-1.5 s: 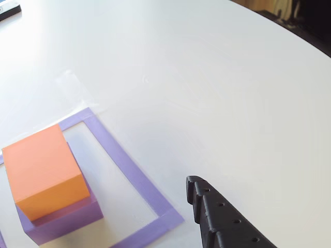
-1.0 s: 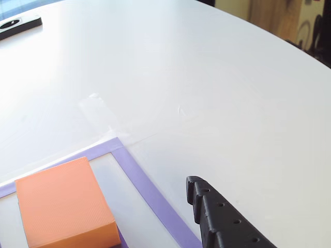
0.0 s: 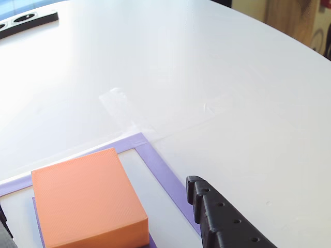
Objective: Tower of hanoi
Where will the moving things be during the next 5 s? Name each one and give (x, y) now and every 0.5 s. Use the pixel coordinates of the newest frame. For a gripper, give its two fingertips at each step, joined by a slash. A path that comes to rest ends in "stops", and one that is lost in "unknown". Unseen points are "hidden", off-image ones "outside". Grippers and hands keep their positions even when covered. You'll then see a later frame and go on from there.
orange cube: (90, 204) (103, 206) (117, 209) (139, 211) (146, 213) stops
small blue cube: hidden hidden hidden hidden hidden hidden hidden (14, 168) (23, 124) hidden hidden
green cube: hidden hidden hidden hidden hidden hidden hidden (21, 173) (31, 130) (10, 165) hidden
black robot gripper: (0, 199)/(192, 178) (24, 192)/(192, 178) (47, 185)/(192, 178) (75, 180)/(192, 178) (86, 179)/(192, 178) stops

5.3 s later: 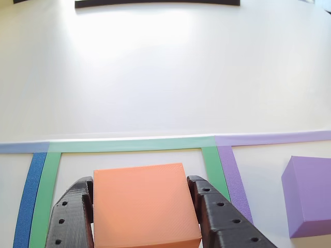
orange cube: (146, 213) (146, 213) (146, 213) (145, 215) (144, 228) (149, 195) (172, 149) (203, 118) (231, 104) (243, 161) (256, 205)
small blue cube: hidden hidden hidden hidden hidden (15, 157) (36, 130) (71, 86) (96, 61) (82, 111) (69, 147)
green cube: hidden hidden hidden hidden hidden (23, 165) (42, 140) (74, 97) (98, 74) (85, 129) (73, 171)
black robot gripper: (88, 179)/(192, 178) (88, 179)/(192, 178) (88, 179)/(192, 178) (67, 181)/(192, 178) (59, 182)/(192, 178) (121, 181)/(192, 178) (134, 181)/(192, 178) (89, 182)/(192, 178) (48, 184)/(192, 178) (19, 191)/(192, 178) (1, 196)/(192, 178)

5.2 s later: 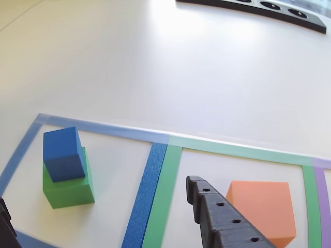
orange cube: (261, 214) (298, 235) (319, 241) (325, 243) (327, 244) (328, 244) hidden hidden hidden hidden (59, 160)
small blue cube: (64, 154) (77, 181) (111, 193) (124, 196) (130, 195) (150, 193) (162, 193) stops
green cube: (68, 179) (81, 207) (111, 221) (122, 225) (129, 224) (132, 223) (136, 227) (130, 238) (94, 229) (43, 204) (3, 184)
black robot gripper: (0, 197)/(192, 178) (0, 196)/(192, 178) (3, 195)/(192, 178) (40, 187)/(192, 178) (80, 180)/(192, 178) (116, 178)/(193, 178) (129, 178)/(194, 178) stops

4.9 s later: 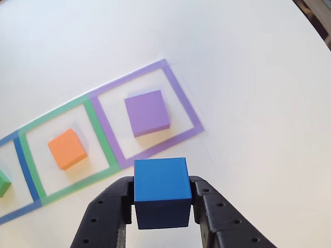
orange cube: (67, 149) (24, 205) (4, 237) hidden hidden hidden hidden hidden (49, 234) (118, 133) (169, 88)
small blue cube: (162, 193) (162, 193) (162, 193) (162, 193) (162, 193) (162, 197) (161, 214) (160, 231) (176, 209) (229, 116) (268, 80)
green cube: (3, 184) hidden hidden hidden hidden hidden hidden hidden hidden (25, 147) (61, 86)
black robot gripper: (129, 178)/(194, 178) (129, 178)/(194, 178) (129, 178)/(194, 178) (129, 178)/(194, 178) (129, 178)/(194, 178) (124, 179)/(194, 178) (99, 180)/(193, 178) (74, 181)/(193, 178) (111, 179)/(192, 178) (162, 180)/(192, 178) (149, 181)/(192, 178)

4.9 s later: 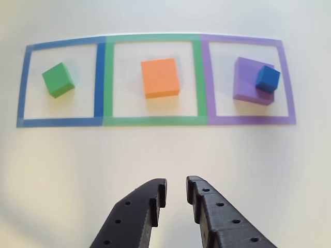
orange cube: (160, 78) (206, 129) (245, 171) (262, 183) (276, 196) (295, 206) (311, 218) (321, 223) (325, 230) hidden hidden
green cube: (58, 80) (71, 111) (81, 136) (77, 144) (73, 153) (81, 157) (96, 173) (113, 177) (118, 185) (128, 187) (141, 188)
black robot gripper: (162, 180)/(192, 178) (95, 183)/(192, 178) (40, 185)/(192, 178) (29, 188)/(192, 178) (23, 189)/(192, 178) (23, 189)/(192, 178) (23, 189)/(192, 178) (23, 189)/(192, 178) (30, 187)/(192, 178) (55, 184)/(193, 178) (84, 181)/(194, 178)

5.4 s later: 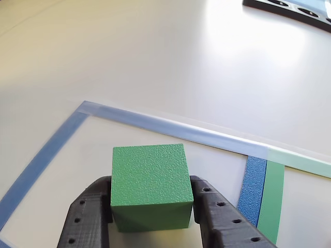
orange cube: hidden hidden hidden (220, 190) (155, 115) (143, 97) hidden (157, 209) (156, 209) (153, 216) (148, 206)
small blue cube: hidden hidden hidden hidden (249, 98) (268, 102) (318, 169) (327, 182) (329, 181) hidden hidden

